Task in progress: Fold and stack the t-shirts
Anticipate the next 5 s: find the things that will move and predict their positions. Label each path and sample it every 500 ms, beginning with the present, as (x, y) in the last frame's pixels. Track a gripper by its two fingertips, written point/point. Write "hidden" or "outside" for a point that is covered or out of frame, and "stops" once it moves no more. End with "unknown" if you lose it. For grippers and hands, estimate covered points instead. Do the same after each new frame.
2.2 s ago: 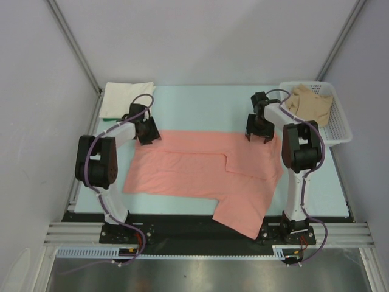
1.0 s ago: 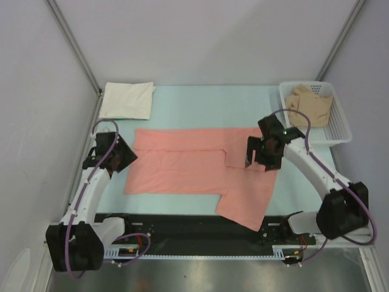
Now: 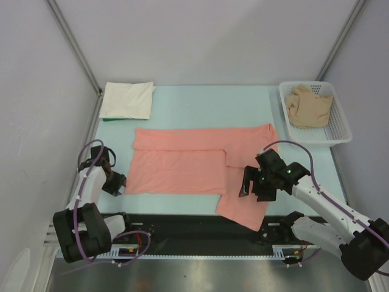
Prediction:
pink t-shirt: (212, 167) (212, 167) (212, 167) (212, 167) (212, 167) (211, 166) (208, 160) (208, 153) (208, 151) stops
robot's left gripper: (119, 193)/(123, 187) (122, 197)/(126, 190) (125, 192)/(126, 191) (127, 190)/(127, 190) (129, 188)/(129, 188) (128, 189)/(128, 189) (123, 185)/(123, 185) (125, 171)/(125, 171) (128, 156)/(128, 156) (129, 154)/(129, 154) (130, 151)/(130, 151)
robot's right gripper: (240, 195)/(257, 199) (240, 194)/(257, 198) (242, 196)/(260, 201) (255, 210)/(265, 216) (258, 209)/(264, 213) (262, 208)/(262, 208) (269, 180)/(269, 180) (271, 165)/(271, 165) (269, 157)/(269, 157) (268, 150)/(268, 150) (267, 148)/(267, 148)

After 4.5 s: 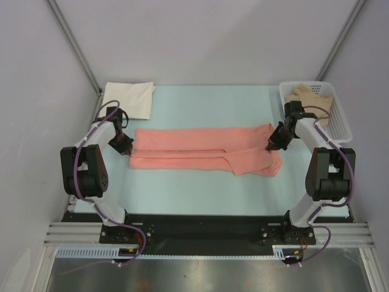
robot's left gripper: (129, 154)/(129, 154) (130, 151)/(130, 151) (130, 150)/(130, 150) (131, 150)/(131, 150) (118, 152)/(131, 141) (150, 144)/(159, 140) (170, 153)/(176, 151) (169, 142)/(176, 140) (166, 147)/(173, 144) (212, 150)/(217, 149) (228, 154)/(234, 153)
robot's right gripper: (268, 149)/(268, 149) (267, 148)/(267, 148) (266, 145)/(266, 145) (265, 144)/(265, 144) (261, 136)/(272, 143) (220, 140)/(229, 142) (212, 154)/(214, 155) (209, 149)/(212, 150) (222, 141)/(236, 145) (256, 149)/(264, 154) (266, 158)/(276, 166)

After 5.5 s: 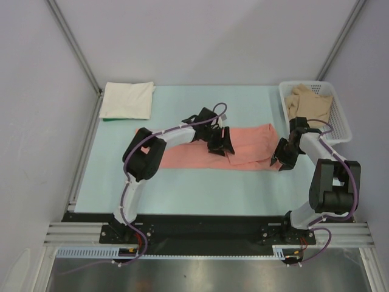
pink t-shirt: (207, 148) (207, 148) (207, 148) (208, 148) (208, 148) (208, 148) (209, 149) (204, 148) (198, 147) (201, 150) (200, 153)
white plastic basket: (315, 113) (315, 113) (315, 112) (315, 112) (315, 112) (315, 112) (315, 112) (314, 108) (312, 105) stops
tan t-shirt: (309, 108) (309, 108) (308, 107) (308, 107) (308, 107) (308, 107) (308, 107) (308, 103) (306, 100) stops
robot's left gripper: (225, 154)/(234, 153) (186, 146)/(194, 143) (144, 155)/(154, 149) (131, 169)/(137, 160) (135, 170)/(139, 161) (133, 167)/(135, 163) (136, 171)/(136, 171) (140, 185)/(140, 185) (157, 199)/(157, 199) (187, 215)/(202, 209) (163, 194)/(180, 185)
robot's right gripper: (272, 165)/(280, 169) (271, 164)/(278, 167) (279, 165)/(279, 165) (264, 146)/(279, 154) (259, 164)/(270, 177) (259, 162)/(268, 175) (260, 162)/(268, 173) (250, 140)/(258, 146) (238, 115)/(248, 120) (237, 128)/(254, 134) (236, 145)/(252, 151)

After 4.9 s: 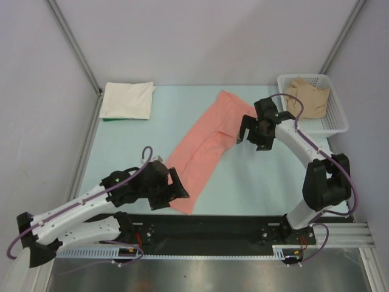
pink t-shirt: (200, 153) (200, 153) (200, 153) (208, 143) (208, 142) (208, 142) (208, 142) (209, 144) (217, 151) (219, 153) (219, 153)
robot's left gripper: (170, 204)/(187, 195) (141, 171)/(156, 165) (140, 170)/(157, 164) (145, 172)/(159, 168) (152, 168)/(163, 164) (149, 167)/(160, 163) (147, 170)/(157, 166) (149, 172)/(163, 168) (164, 184)/(177, 182) (184, 199)/(192, 198) (185, 205)/(193, 205)
robot's right gripper: (239, 143)/(257, 149) (235, 141)/(244, 146) (238, 121)/(248, 127) (238, 105)/(246, 108) (231, 137)/(246, 141) (211, 196)/(223, 201) (201, 198)/(208, 202) (200, 200)/(200, 200) (228, 212)/(228, 212) (238, 214)/(247, 218) (239, 211)/(247, 215)

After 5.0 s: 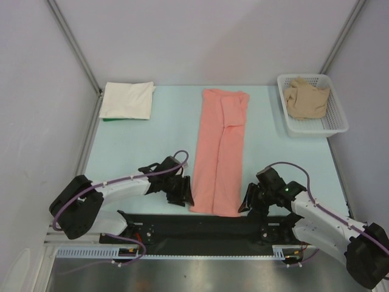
pink t-shirt: (219, 153) (219, 153) (219, 153) (219, 153) (220, 150) (222, 136) (222, 129) stops
robot's left gripper: (185, 205)/(194, 204) (189, 208)/(196, 207) (190, 209)/(194, 208) (193, 209)/(193, 209) (192, 209)/(192, 209) (205, 154)/(205, 154) (208, 127)/(208, 127) (206, 127)/(206, 127) (187, 131)/(196, 129) (199, 143)/(208, 142) (187, 150)/(198, 150)
robot's right gripper: (239, 211)/(247, 215) (235, 210)/(243, 214) (235, 213)/(241, 216) (239, 217)/(239, 217) (239, 215)/(239, 215) (242, 163)/(242, 163) (242, 134)/(242, 134) (241, 135)/(241, 135) (239, 139)/(253, 144) (237, 144)/(250, 151) (235, 157)/(247, 164)

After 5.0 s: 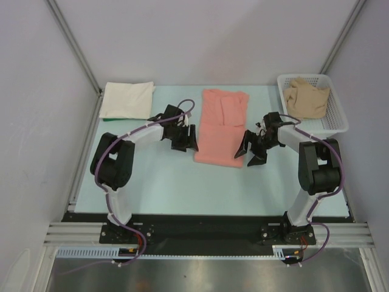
pink t-shirt: (222, 129) (222, 129) (222, 129) (219, 151) (216, 161) stops
robot's left gripper: (187, 150)/(198, 150) (190, 154)/(199, 154) (198, 158)/(201, 158) (198, 180)/(198, 180) (182, 193)/(194, 193) (189, 161)/(195, 161) (190, 161)/(196, 161) (194, 160)/(196, 160) (193, 159)/(193, 159) (181, 158)/(193, 159) (194, 189)/(194, 189)
robot's right gripper: (235, 157)/(247, 164) (233, 161)/(243, 166) (236, 163)/(239, 165) (236, 184)/(236, 184) (243, 179)/(256, 187) (240, 160)/(246, 164) (239, 161)/(246, 165) (239, 164)/(245, 167) (240, 161)/(240, 161) (238, 162)/(250, 166) (216, 191)/(217, 191)

